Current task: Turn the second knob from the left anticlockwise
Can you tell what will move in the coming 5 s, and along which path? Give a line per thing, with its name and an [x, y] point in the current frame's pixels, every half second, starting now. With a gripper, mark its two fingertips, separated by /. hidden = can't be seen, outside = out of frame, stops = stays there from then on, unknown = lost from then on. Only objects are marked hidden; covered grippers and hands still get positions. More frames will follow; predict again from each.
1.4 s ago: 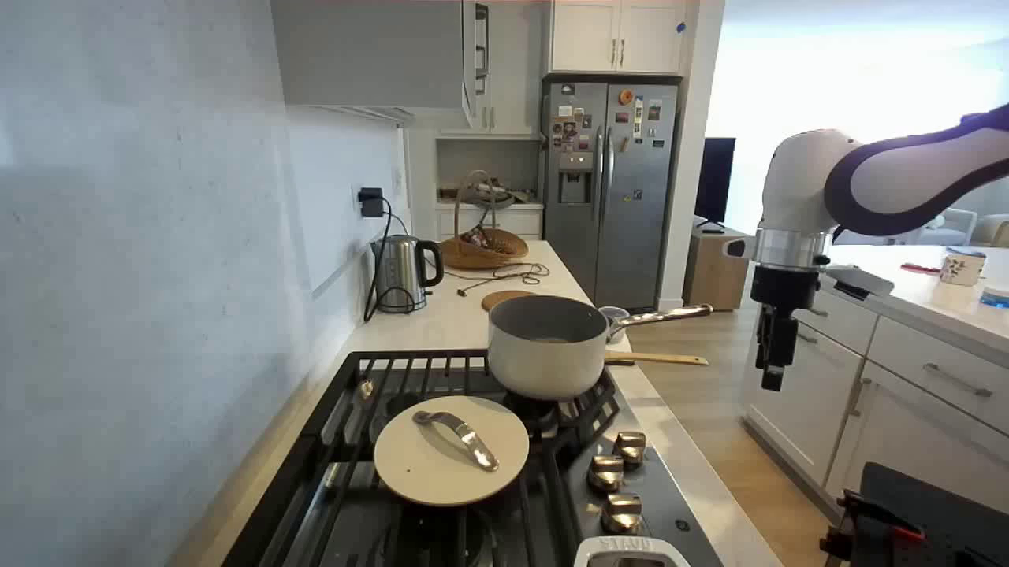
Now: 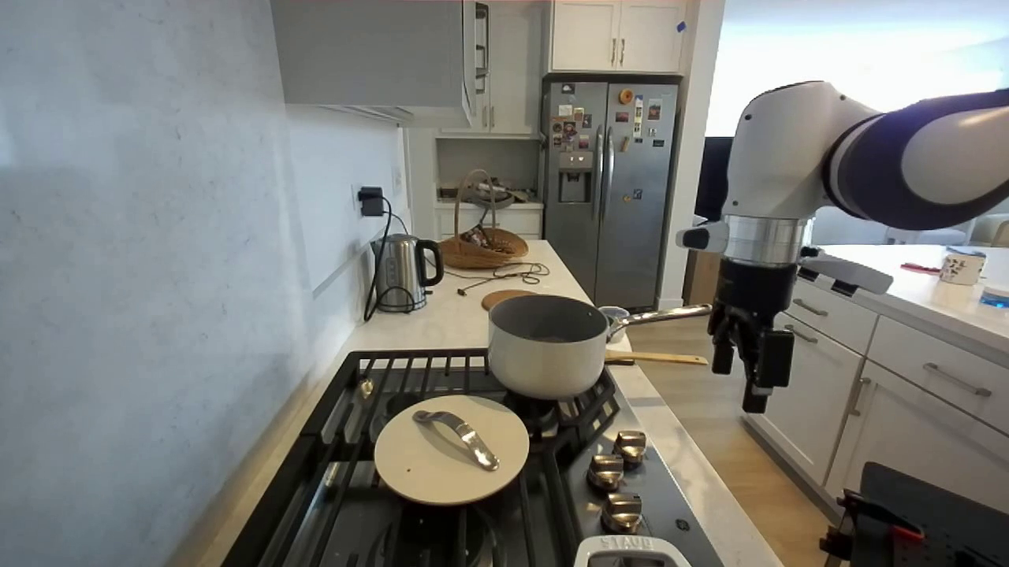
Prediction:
gripper: [720, 374]/[750, 409] [694, 404]/[739, 450] [673, 436]/[730, 489] [656, 463]/[718, 523] [654, 493]/[722, 560] [637, 501]/outside [640, 501]/outside [647, 510]/outside [637, 512]/outside [637, 539]/outside [638, 548]/[647, 564]

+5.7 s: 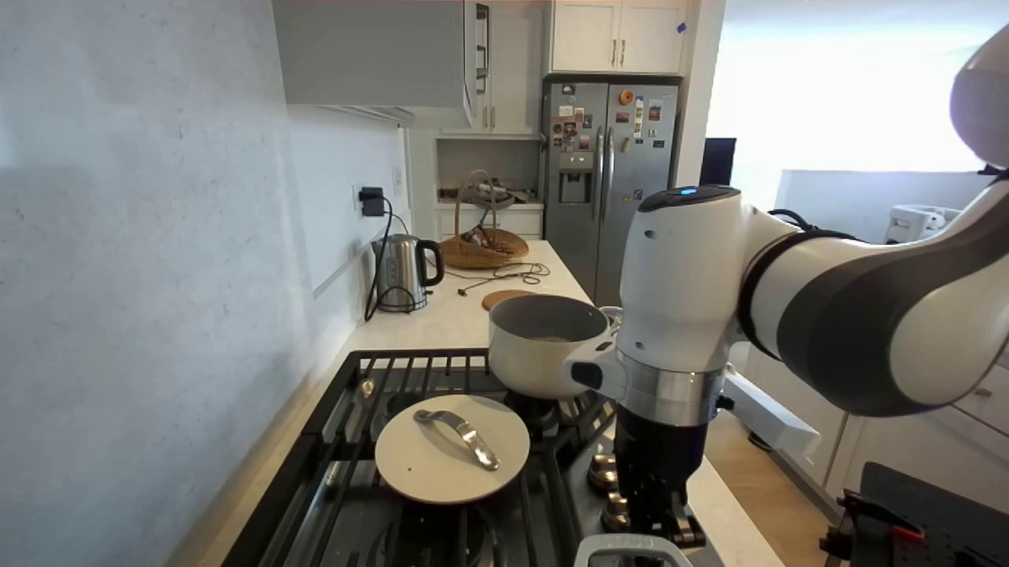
gripper: [637, 550]/[646, 565] [636, 551]/outside [634, 552]/[649, 565] [634, 553]/[652, 561] [635, 552]/[654, 557] [635, 552]/[654, 553] [637, 553]/[655, 551] [637, 554]/[655, 550] [637, 555]/[655, 550] [636, 558]/[668, 548] [639, 556]/[711, 521]

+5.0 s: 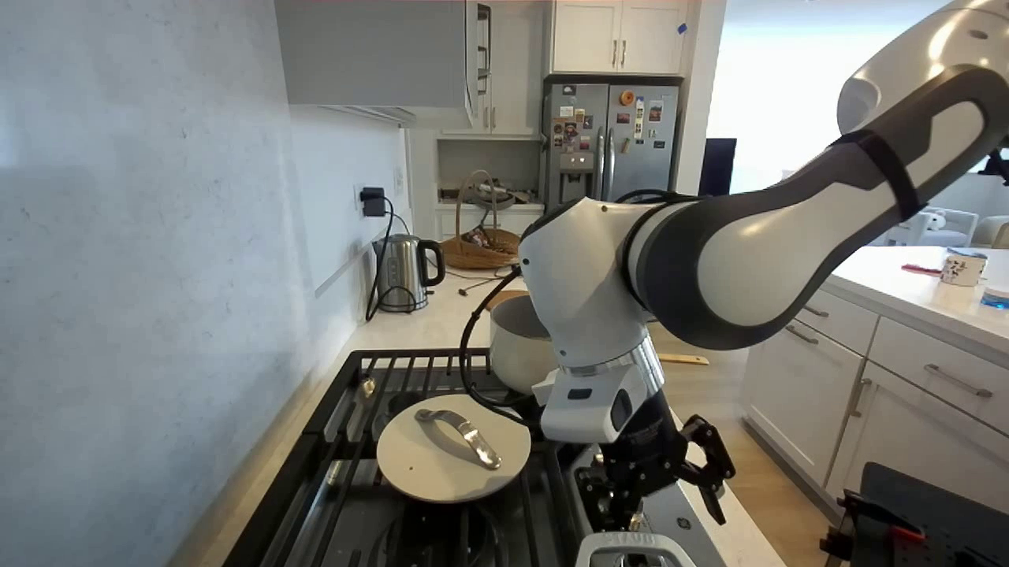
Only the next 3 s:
gripper: [639, 556]/[711, 521] [673, 541]/[745, 494] [668, 520]/[745, 478] [624, 469]/[722, 460] [605, 411]/[705, 433] [600, 384]/[686, 426] [600, 384]/[685, 427]

